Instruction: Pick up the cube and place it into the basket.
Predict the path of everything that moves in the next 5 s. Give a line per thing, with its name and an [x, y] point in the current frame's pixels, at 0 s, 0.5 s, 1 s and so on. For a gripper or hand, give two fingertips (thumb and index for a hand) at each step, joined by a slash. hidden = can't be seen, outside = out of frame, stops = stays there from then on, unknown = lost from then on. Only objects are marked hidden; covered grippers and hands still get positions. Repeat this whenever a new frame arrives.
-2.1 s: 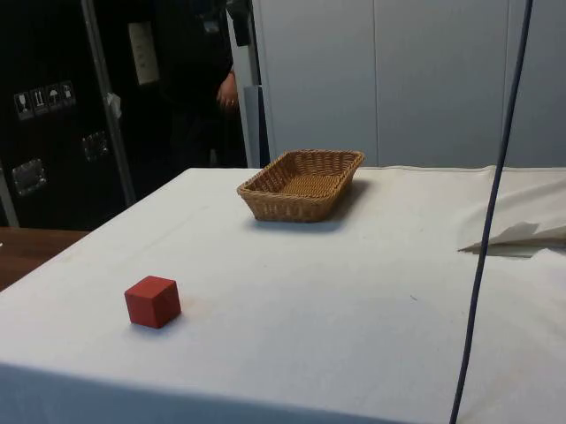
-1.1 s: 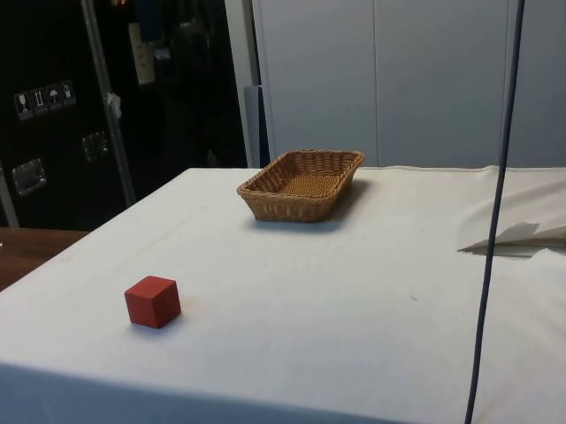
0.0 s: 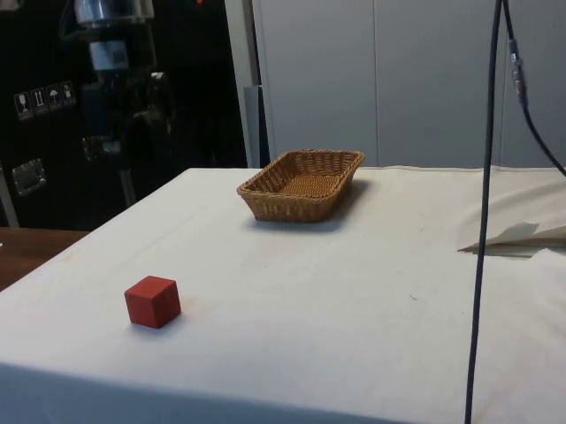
red cube: [153, 301] [153, 301] [153, 301] [153, 301] [153, 301] [153, 300] [153, 296] [156, 287] [166, 259] [171, 232] [179, 206]
black robot gripper: [121, 169]/[163, 152] [114, 212]/[158, 191] [120, 247]/[163, 222] [126, 274]/[167, 244] [128, 300]/[170, 266] [132, 314]/[170, 280] [137, 311]/[168, 281] [144, 303]/[168, 277] [155, 276]/[178, 251] [158, 249]/[183, 225] [167, 222]/[191, 200]

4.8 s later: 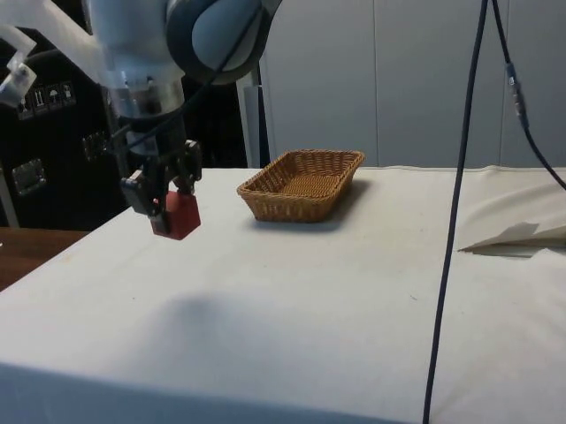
red cube: [174, 215] [186, 193] [199, 174] [213, 161] [227, 148] [243, 137] [257, 135] [274, 136] [290, 141] [300, 148] [303, 157]
black robot gripper: [162, 231]/[187, 208] [174, 208]/[198, 186] [187, 188]/[210, 168] [201, 174]/[224, 155] [216, 160]/[238, 143] [233, 148]/[254, 132] [248, 145]/[268, 130] [265, 146]/[283, 131] [283, 150]/[299, 136] [294, 157]/[307, 143] [298, 167]/[310, 151]
human hand: outside outside [123, 11]/[115, 19] [125, 10]/[118, 18] [128, 9]/[121, 18] [132, 8]/[126, 16] [134, 7]/[128, 15] [130, 10]/[123, 18] [119, 8]/[111, 17] [114, 7]/[105, 15] [114, 7]/[105, 15]

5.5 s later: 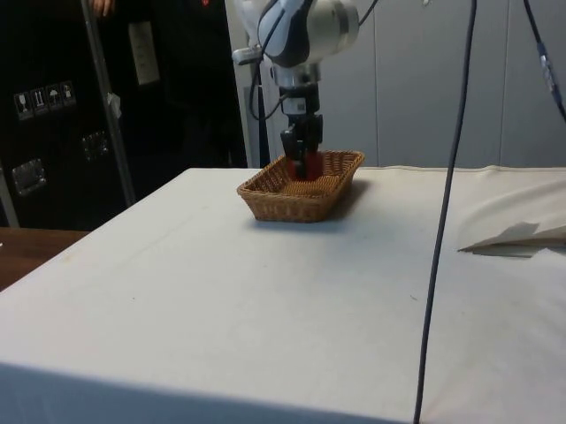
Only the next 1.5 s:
red cube: [305, 166] [307, 177] [310, 181] [310, 181]

